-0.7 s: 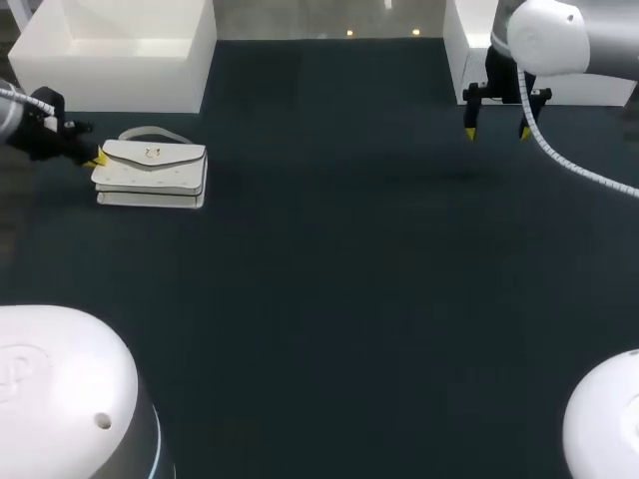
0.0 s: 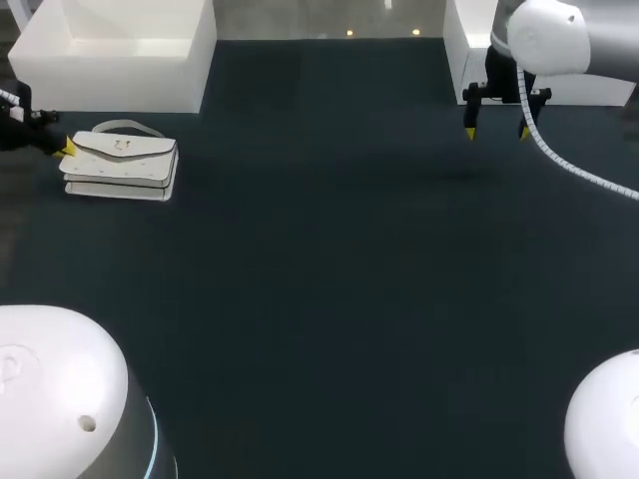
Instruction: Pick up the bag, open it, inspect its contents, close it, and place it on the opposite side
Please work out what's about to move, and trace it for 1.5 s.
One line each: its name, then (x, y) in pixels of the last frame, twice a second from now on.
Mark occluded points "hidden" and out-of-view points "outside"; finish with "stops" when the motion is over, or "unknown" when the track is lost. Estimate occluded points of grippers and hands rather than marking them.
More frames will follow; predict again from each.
white handbag: (120, 164) (106, 161) stops
robot's left gripper: (67, 149) (50, 151) (52, 147) (42, 139)

